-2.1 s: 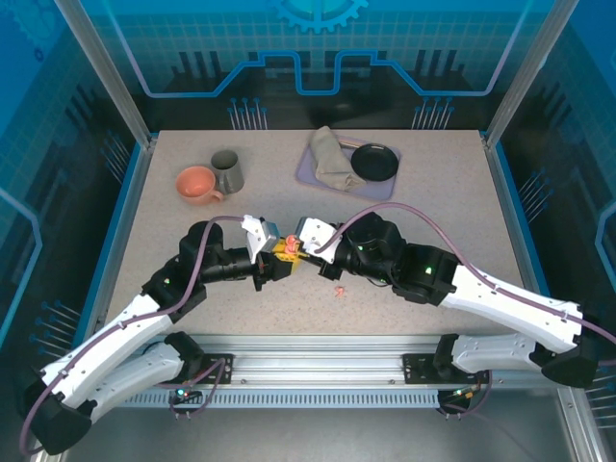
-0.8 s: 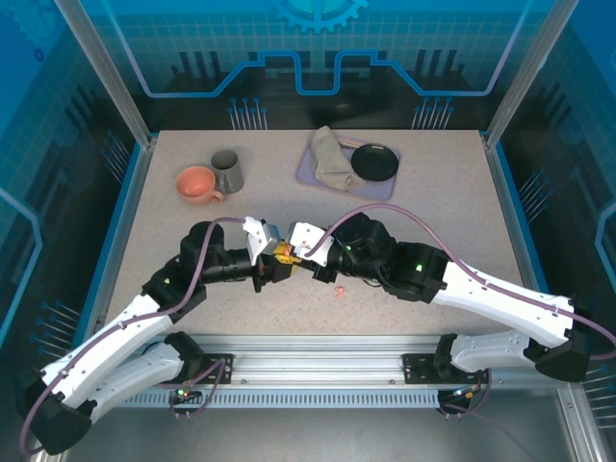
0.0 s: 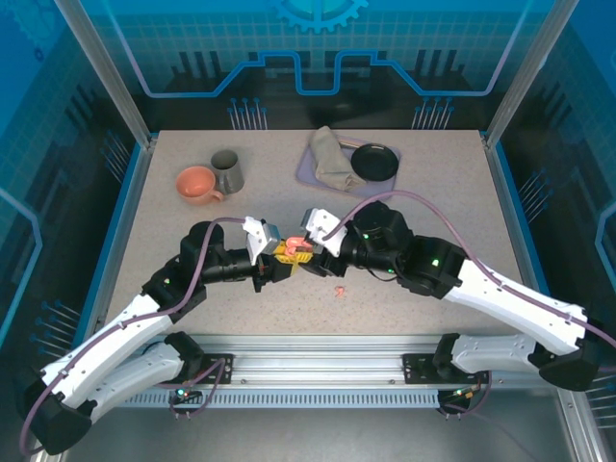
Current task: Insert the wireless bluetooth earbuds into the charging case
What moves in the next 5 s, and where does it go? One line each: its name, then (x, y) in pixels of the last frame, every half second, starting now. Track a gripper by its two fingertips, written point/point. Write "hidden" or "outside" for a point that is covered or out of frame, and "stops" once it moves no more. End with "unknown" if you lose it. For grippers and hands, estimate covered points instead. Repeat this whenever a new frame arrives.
robot's right gripper: (298, 253)/(308, 229) (333, 228)/(355, 202) (355, 249)/(383, 238) (341, 278)/(361, 271) (335, 286)/(349, 279) (335, 290)/(346, 284) (335, 293)/(344, 288) (337, 292)/(344, 288) (338, 290)/(343, 287) (342, 278)/(347, 275) (344, 249)/(348, 246)

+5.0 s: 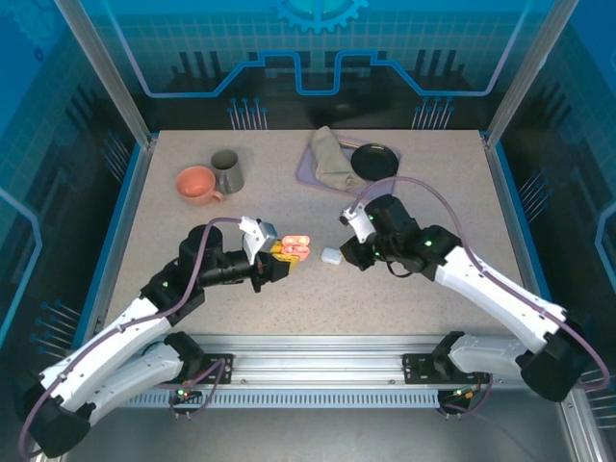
pink earbud: hidden (332, 241) (313, 243) (304, 248) (304, 251) (305, 252) (306, 251) stops
robot's right gripper: (344, 249)/(348, 245) (335, 239)/(338, 234) (317, 246)/(320, 240) (315, 246)/(318, 240) (314, 248)/(317, 241) (312, 252)/(315, 245) (309, 253)/(312, 245) (306, 256)/(312, 241) (324, 231)/(341, 208) (336, 259)/(347, 219) (315, 277)/(314, 235)

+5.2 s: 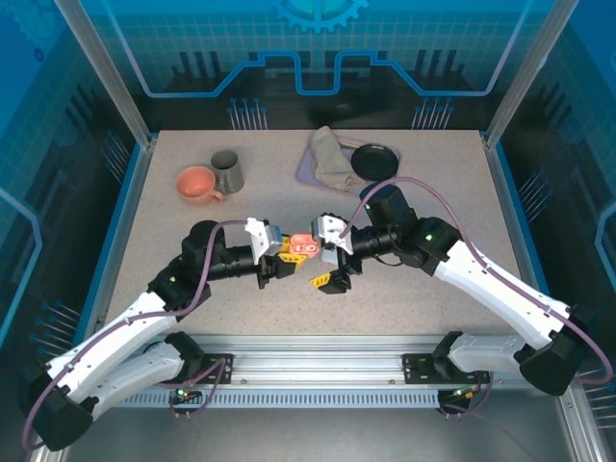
pink charging case: (304, 246) (305, 249) (304, 250) (305, 252) (311, 254) (318, 257) (323, 266) (327, 285) stops
robot's left gripper: (303, 248)/(305, 256) (304, 250)/(306, 258) (303, 250)/(306, 257) (304, 251)/(306, 259) (304, 254)/(306, 262) (300, 247)/(306, 270) (279, 232)/(294, 264) (270, 224)/(289, 254) (269, 226)/(289, 255) (270, 229)/(290, 258) (258, 221)/(286, 249)
robot's right gripper: (312, 281)/(309, 239) (316, 284)/(313, 240) (316, 275)/(316, 242) (313, 266)/(313, 249) (311, 263)/(311, 253) (315, 260)/(316, 251) (331, 270)/(333, 263) (333, 288)/(335, 283) (328, 294)/(330, 290) (326, 293)/(331, 286) (332, 274)/(340, 263)

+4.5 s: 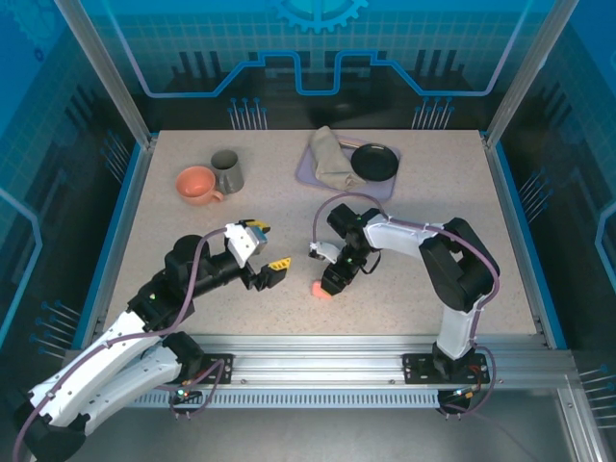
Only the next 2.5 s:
robot's left gripper: (270, 229)/(290, 258) (259, 221)/(286, 250) (208, 213)/(245, 218) (200, 226)/(235, 228) (202, 221)/(235, 224) (205, 213)/(236, 214)
robot's right gripper: (326, 293)/(331, 286) (332, 275)/(340, 264) (373, 238)/(402, 221) (404, 234)/(437, 230) (393, 221)/(424, 215) (394, 217)/(425, 210)

